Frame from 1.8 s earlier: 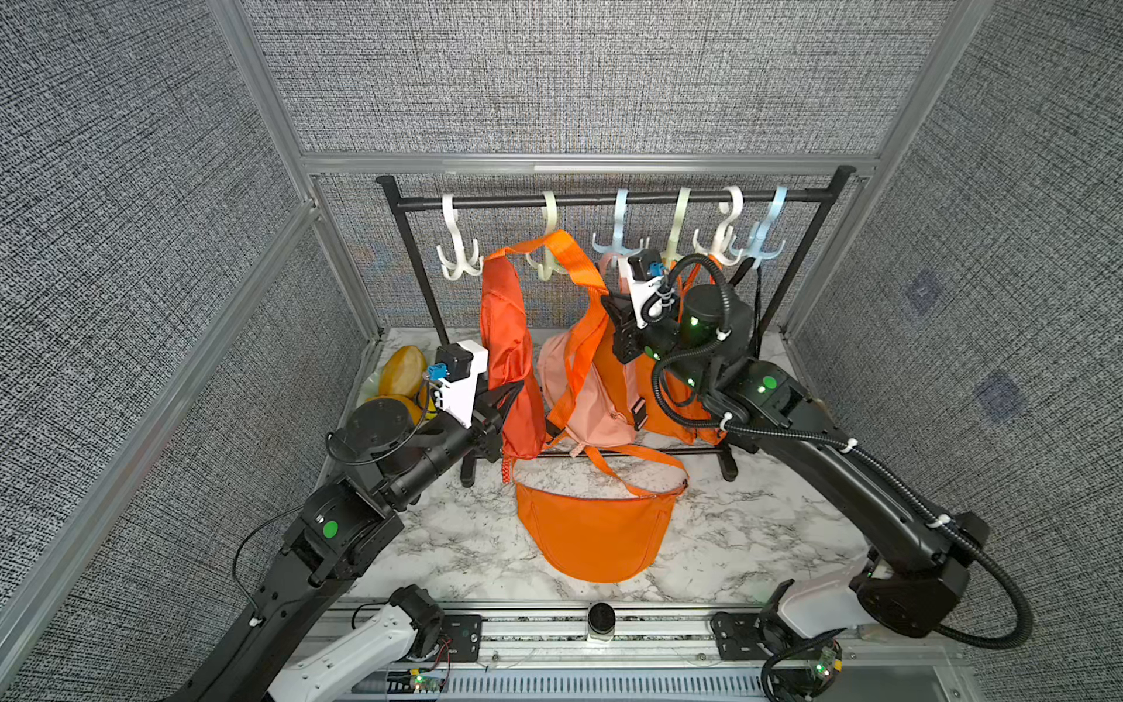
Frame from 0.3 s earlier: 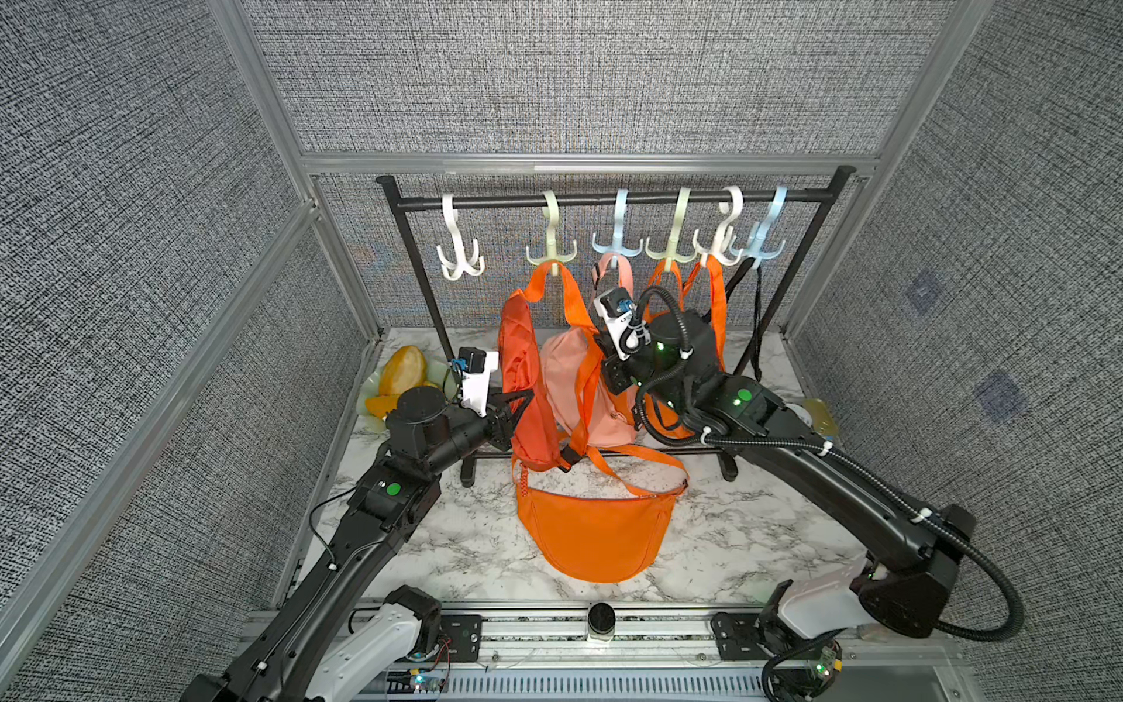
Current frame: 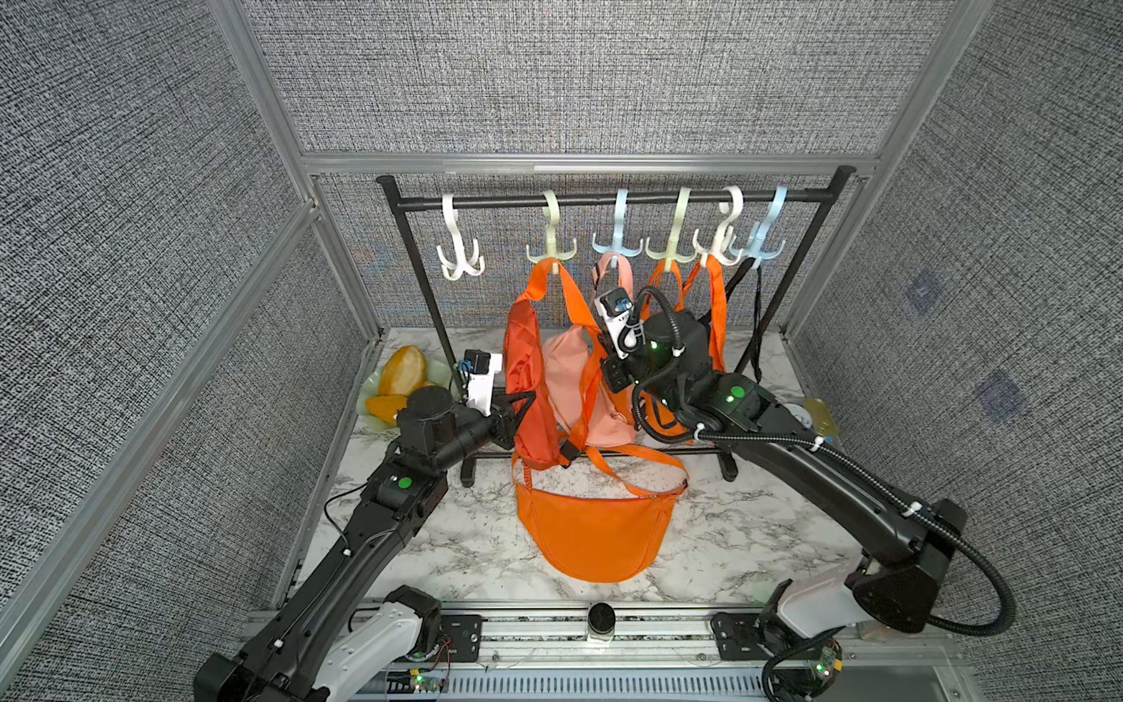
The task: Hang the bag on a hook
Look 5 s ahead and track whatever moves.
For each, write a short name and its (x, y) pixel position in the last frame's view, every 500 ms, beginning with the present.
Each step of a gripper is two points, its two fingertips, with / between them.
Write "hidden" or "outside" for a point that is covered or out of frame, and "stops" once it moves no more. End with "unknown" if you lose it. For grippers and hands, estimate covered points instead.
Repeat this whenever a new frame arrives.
dark red-orange sling bag: (537, 377) (538, 373) (543, 361) (536, 351) (526, 359) (523, 364) stops
bright orange sling bag: (597, 523) (597, 523) (597, 523) (597, 523) (597, 523) (597, 523) (597, 523) (598, 523) (600, 517) (600, 509) (599, 500)
robot's left gripper: (531, 393)/(534, 394) (537, 384)/(539, 385) (538, 368)/(541, 368) (509, 359)/(532, 358) (491, 365)/(516, 360) (483, 374)/(509, 368) (465, 362)/(495, 360) (447, 381)/(479, 382) (433, 377)/(467, 370) (416, 335)/(449, 326) (433, 309)/(445, 307)
robot's right gripper: (600, 336)/(603, 334) (604, 347)/(625, 336) (621, 361)/(646, 349) (629, 378)/(659, 364) (613, 441)/(648, 414) (593, 493)/(624, 455) (565, 547)/(585, 502) (556, 575)/(571, 540) (560, 556)/(561, 554) (556, 543)/(558, 540) (565, 529)/(567, 526)

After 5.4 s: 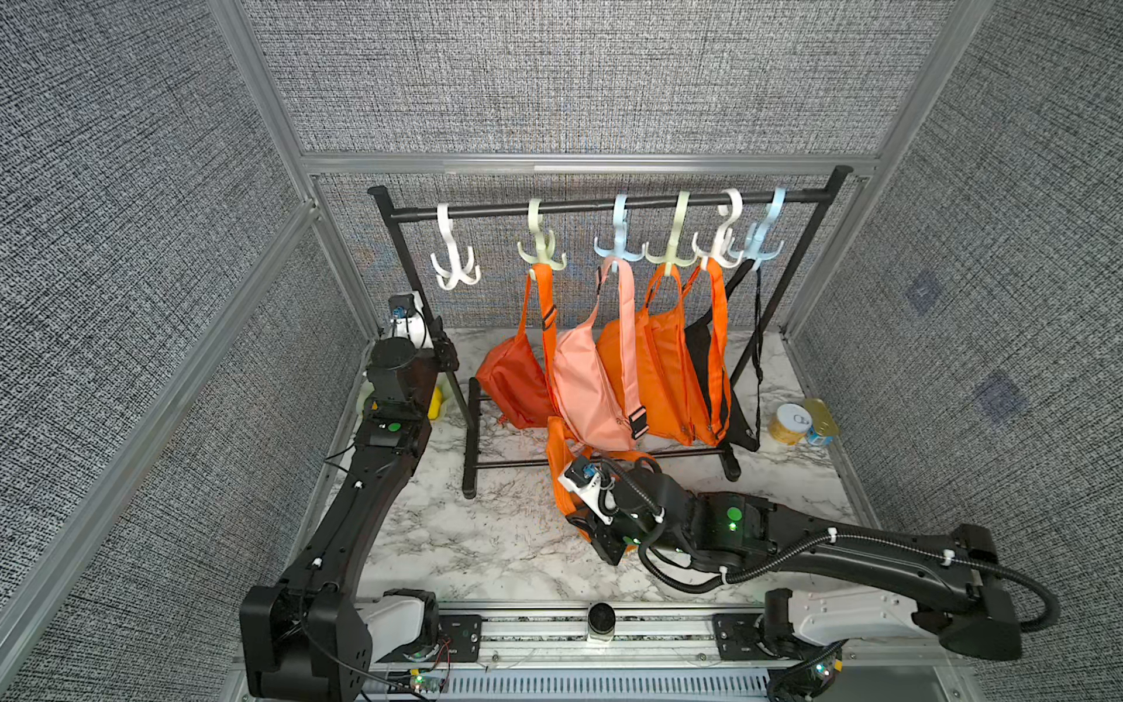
bright orange sling bag: (597, 493) (594, 475) (600, 445) (616, 412) (632, 385) (643, 387) (633, 383) (596, 382) (583, 417) (591, 461) (588, 462)
robot's left gripper: (430, 319)/(439, 319) (430, 337)/(439, 336) (414, 333)/(456, 332) (543, 390)/(577, 421) (595, 405)/(629, 443) (625, 403)/(638, 416) (607, 396)/(611, 399) (560, 390)/(565, 394) (552, 436)/(555, 442) (551, 475)/(553, 482) (544, 479)/(545, 486)
robot's right gripper: (568, 517)/(570, 514) (568, 507)/(569, 504) (576, 476)/(578, 473) (597, 419)/(600, 416) (612, 400)/(615, 398) (620, 399)/(623, 398) (627, 409)/(654, 391) (693, 438)/(728, 409) (670, 433)/(713, 406) (645, 435)/(684, 409) (643, 439)/(678, 411)

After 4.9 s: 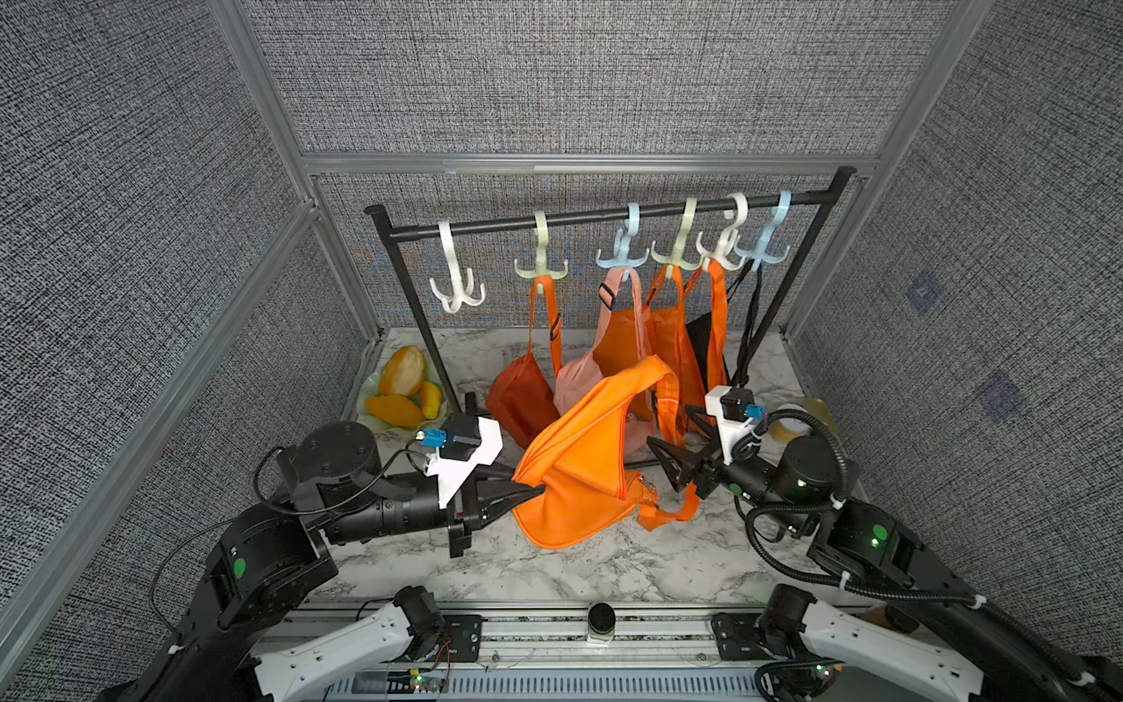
bright orange sling bag: (590, 463) (581, 458) (574, 449) (565, 444) (560, 439) (560, 438) (555, 431) (548, 422) (514, 402) (450, 395) (424, 396)
robot's left gripper: (544, 479)/(545, 486) (536, 481)/(537, 488) (530, 474)/(532, 481) (524, 468)/(526, 474) (522, 466)/(525, 472) (523, 464)/(526, 470) (519, 466)/(522, 472) (521, 462)/(524, 467) (483, 441)/(488, 444) (432, 441)/(436, 443) (415, 449)/(419, 451)
robot's right gripper: (647, 438)/(683, 409) (643, 423)/(673, 402) (654, 415)/(659, 411) (644, 411)/(646, 408) (627, 430)/(653, 406) (617, 430)/(640, 413) (611, 413)/(628, 402) (613, 397)/(614, 396) (617, 342)/(619, 341) (561, 298)/(562, 297) (500, 283)/(502, 281)

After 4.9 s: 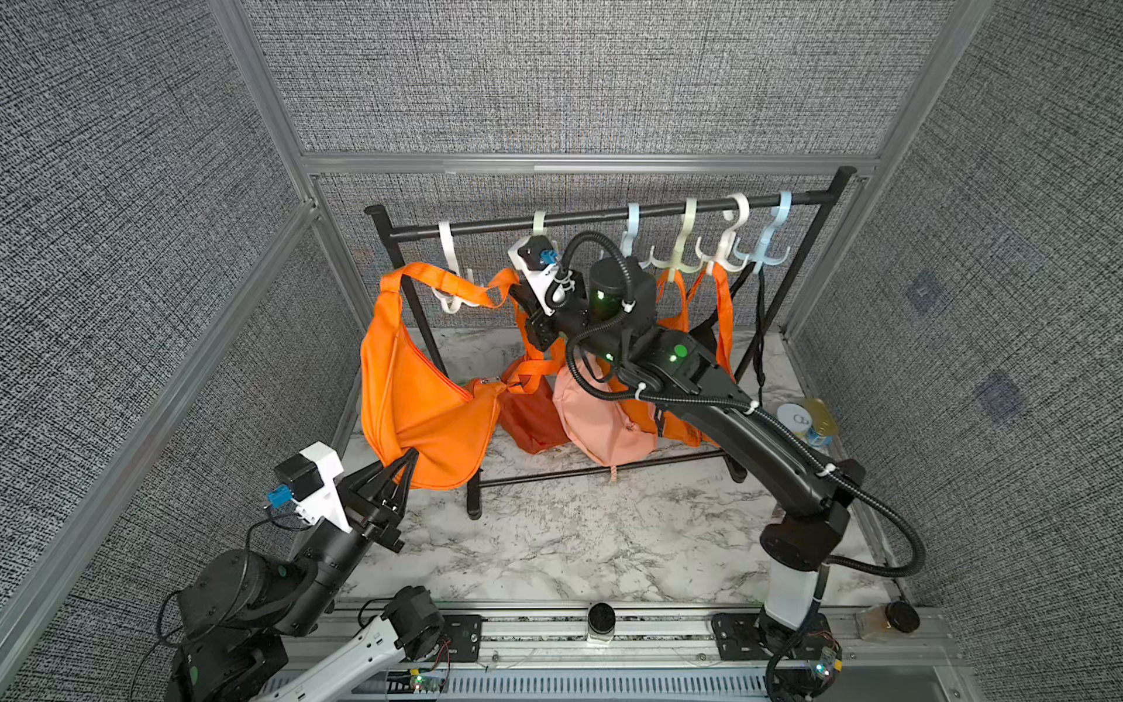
dark red-orange sling bag: (532, 393) (532, 393) (532, 393) (532, 391) (532, 389) (532, 388) (529, 386) (534, 376) stops
bright orange sling bag: (426, 395) (412, 400) (412, 407) (427, 410) (438, 416) (440, 422) (464, 431) (477, 403) (481, 393) stops
robot's left gripper: (414, 447)/(419, 449) (400, 455)/(404, 458) (398, 461)/(403, 463) (418, 461)/(423, 463) (426, 462)/(430, 464) (423, 466)/(427, 469) (452, 475)/(456, 476) (451, 464)/(492, 475) (452, 452)/(502, 454) (435, 426)/(479, 416) (440, 407)/(476, 398)
robot's right gripper: (509, 285)/(510, 283) (484, 275)/(485, 274) (477, 278)/(479, 277) (484, 310)/(486, 309) (473, 302)/(491, 284) (475, 295)/(491, 278) (481, 307)/(499, 288) (497, 327)/(518, 304) (528, 365)/(552, 338) (573, 388)/(600, 363) (594, 396)/(621, 374)

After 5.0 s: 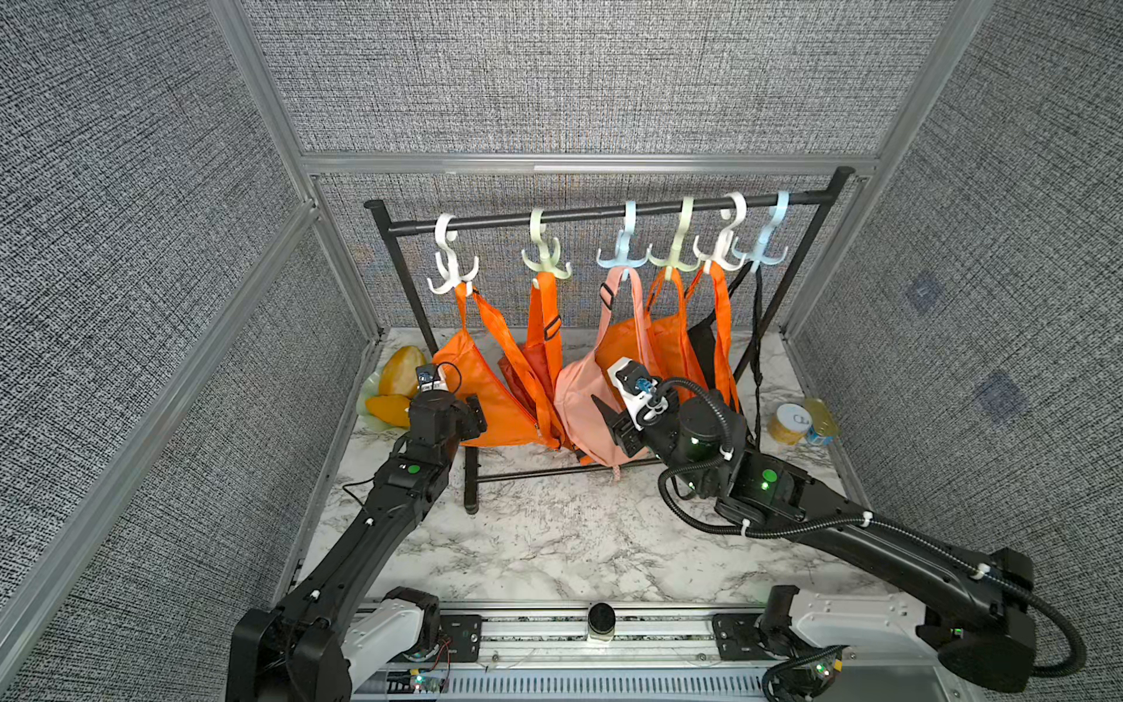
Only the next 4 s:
robot's left gripper: (440, 407)/(476, 398) (437, 404)/(478, 395) (431, 430)/(476, 419) (421, 446)/(469, 436) (398, 465)/(446, 454) (388, 464)/(437, 448) (384, 450)/(433, 432) (398, 442)/(447, 434) (397, 429)/(444, 421)
robot's right gripper: (594, 396)/(621, 374) (636, 407)/(668, 391) (713, 434)/(769, 434) (729, 467)/(783, 471) (727, 459)/(778, 464) (738, 447)/(789, 458) (742, 430)/(791, 443) (741, 413)/(787, 425) (736, 420)/(781, 430)

